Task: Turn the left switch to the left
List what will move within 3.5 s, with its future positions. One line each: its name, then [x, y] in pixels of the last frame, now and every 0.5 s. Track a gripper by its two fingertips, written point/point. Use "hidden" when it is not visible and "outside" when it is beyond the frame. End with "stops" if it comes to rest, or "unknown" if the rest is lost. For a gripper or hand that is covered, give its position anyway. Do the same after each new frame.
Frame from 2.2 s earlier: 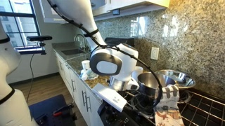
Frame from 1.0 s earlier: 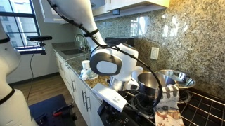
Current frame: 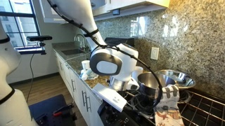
gripper: [111, 115]/[108, 113] [112, 119]/[104, 113] [113, 120]/[101, 110] [119, 115]/[106, 106] [123, 109]/[110, 101] [123, 102]/[110, 94] [123, 90]/[110, 82] [121, 85]/[109, 77]

